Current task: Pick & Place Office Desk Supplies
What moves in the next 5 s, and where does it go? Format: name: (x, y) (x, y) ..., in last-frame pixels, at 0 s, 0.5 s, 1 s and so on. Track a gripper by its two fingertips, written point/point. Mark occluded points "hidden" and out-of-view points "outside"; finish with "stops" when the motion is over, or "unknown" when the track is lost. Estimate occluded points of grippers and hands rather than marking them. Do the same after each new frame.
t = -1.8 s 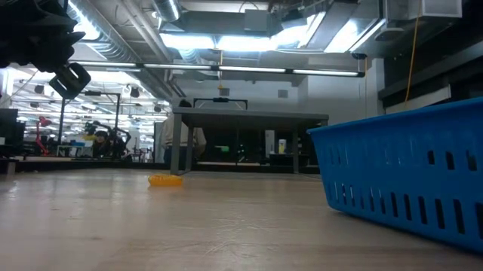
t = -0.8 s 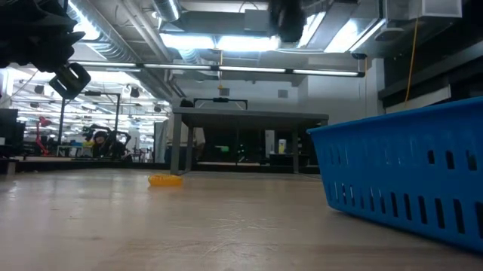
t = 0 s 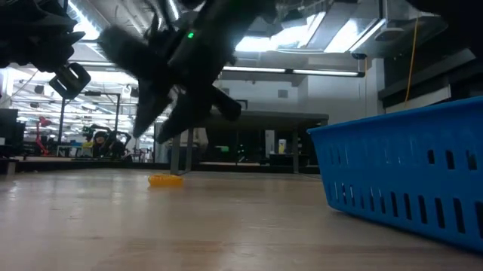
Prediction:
small yellow plastic item: (165, 181) (171, 181) (176, 181) (182, 181) hidden hidden hidden hidden hidden hidden hidden
robot's right gripper: (138, 135)/(159, 141) (176, 154)/(195, 153) (179, 187)/(199, 187) (191, 190)/(195, 190) (164, 147)/(165, 147) (168, 20)/(169, 21) outside outside outside outside outside

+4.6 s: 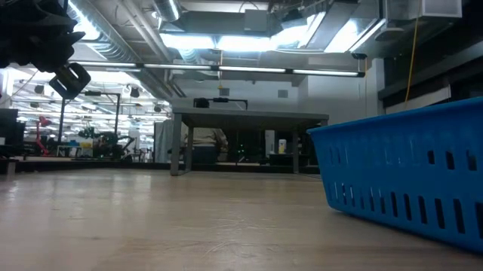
robot's left gripper: (78, 38)/(72, 30) (78, 38)/(72, 30) (78, 38)/(72, 29) (78, 38)/(72, 29) (79, 38)/(72, 29) (79, 38)/(72, 29) (78, 38)/(72, 29) (78, 38)/(72, 29) (88, 41)/(82, 33) (108, 37)/(103, 31) (100, 18)/(94, 11)
robot's right gripper: outside outside outside outside outside outside outside outside outside outside/(380, 1) (348, 42)/(359, 41)

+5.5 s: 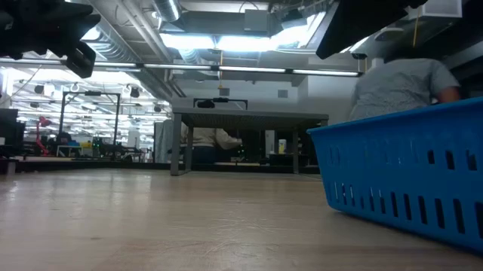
robot's left gripper: (98, 20)/(92, 13) (110, 47)/(105, 42) (99, 17)/(93, 11) (104, 31)/(99, 26) (105, 33)/(100, 29) (92, 84)/(87, 81) (69, 67)/(60, 58) (40, 71)/(24, 50) outside outside outside
robot's right gripper: (320, 57)/(334, 52) (311, 54)/(326, 49) (301, 71)/(315, 62) (351, 92)/(371, 85) (346, 84)/(366, 80) (234, 16)/(255, 31) (240, 23)/(259, 36) (243, 25)/(261, 37) (247, 23)/(263, 37) stops

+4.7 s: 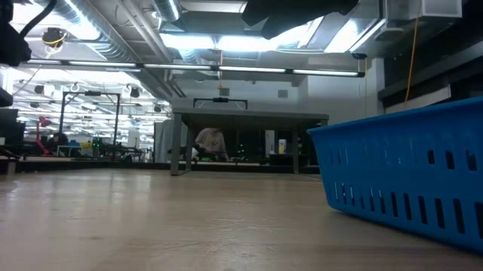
red plastic basket: hidden hidden hidden hidden hidden hidden hidden (30, 119) (133, 73) (192, 66) (204, 79)
robot's left gripper: outside outside outside outside outside outside outside (5, 87)/(5, 87) (152, 56)/(152, 56) (185, 56)/(185, 56) (197, 81)/(197, 80)
robot's right gripper: (247, 23)/(264, 37) (246, 22)/(264, 37) (248, 22)/(265, 38) (245, 33)/(258, 41) (222, 37)/(238, 45) (221, 36)/(237, 47) (221, 36)/(237, 47) (217, 32)/(234, 44) (216, 31)/(233, 43) (210, 24)/(228, 39) (207, 21)/(225, 37)

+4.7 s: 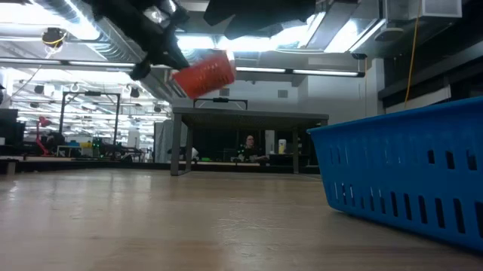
red plastic basket: (205, 75) (203, 82) (202, 89) (201, 91) (202, 93) (203, 93) stops
robot's left gripper: (190, 72)/(190, 72) (193, 79)/(193, 79) (187, 96)/(187, 96) (186, 99)/(187, 99) (187, 100)/(187, 100) (191, 99)/(191, 99) (188, 100)/(188, 100) (186, 101)/(191, 98) (185, 102)/(198, 94) (181, 65)/(191, 56) outside
robot's right gripper: (208, 23)/(227, 38) (204, 26)/(223, 42) (199, 34)/(219, 51) (199, 35)/(219, 51) (199, 35)/(219, 51) (199, 36)/(218, 52) (199, 36)/(218, 52) (199, 36)/(218, 52) (199, 35)/(218, 52) (196, 32)/(215, 48) (181, 31)/(203, 46)

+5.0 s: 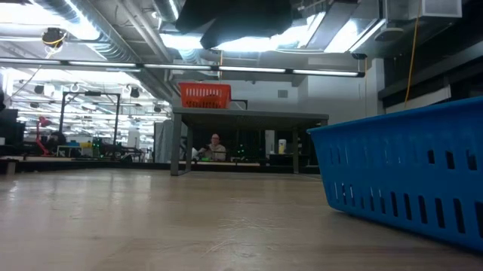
blue plastic basket: (408, 172) (408, 172) (408, 172) (408, 172) (408, 172) (408, 172) (408, 172) (408, 172) (414, 172) (372, 137) (318, 92)
robot's left gripper: outside outside (121, 42)/(110, 22) (120, 74)/(113, 58) (96, 70)/(76, 53) (78, 72)/(51, 53) (83, 65)/(56, 48) (84, 69)/(57, 53) (83, 73)/(57, 58) stops
robot's right gripper: (181, 31)/(203, 46) (204, 90)/(224, 95) (288, 107)/(302, 103) (376, 51)/(390, 58) (469, 36)/outside (442, 50)/(463, 62) (475, 102)/outside outside outside (407, 99)/(408, 100) (308, 48)/(308, 49)

